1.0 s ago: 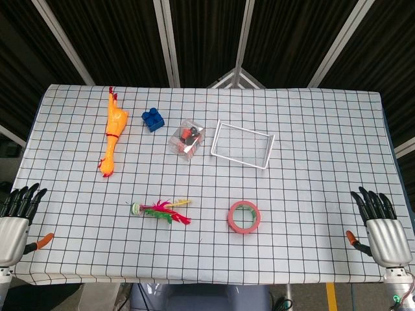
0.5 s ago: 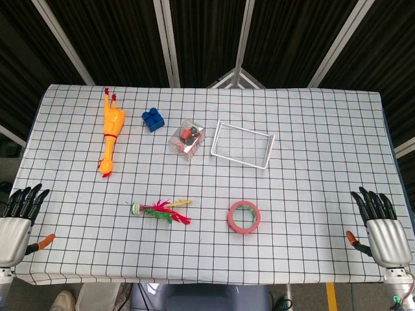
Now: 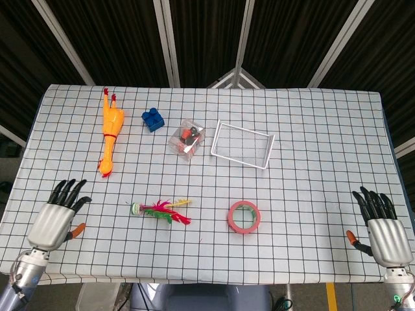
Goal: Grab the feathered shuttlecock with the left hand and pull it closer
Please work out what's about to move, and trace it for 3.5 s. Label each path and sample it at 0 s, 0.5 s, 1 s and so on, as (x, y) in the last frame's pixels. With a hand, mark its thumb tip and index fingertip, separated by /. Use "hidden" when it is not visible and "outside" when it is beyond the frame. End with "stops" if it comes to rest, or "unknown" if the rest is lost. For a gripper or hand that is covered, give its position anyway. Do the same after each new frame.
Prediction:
feathered shuttlecock: (160, 211) (160, 211) (160, 211) (160, 213) (155, 213) (134, 208) (134, 208) (129, 209)
left robot hand: (84, 225)/(90, 200) (131, 223)/(139, 202) (160, 230)/(171, 209) (163, 224)/(170, 213) (153, 213)/(156, 207) (128, 206)/(131, 200) (127, 205)/(128, 200) (122, 214)/(125, 180)

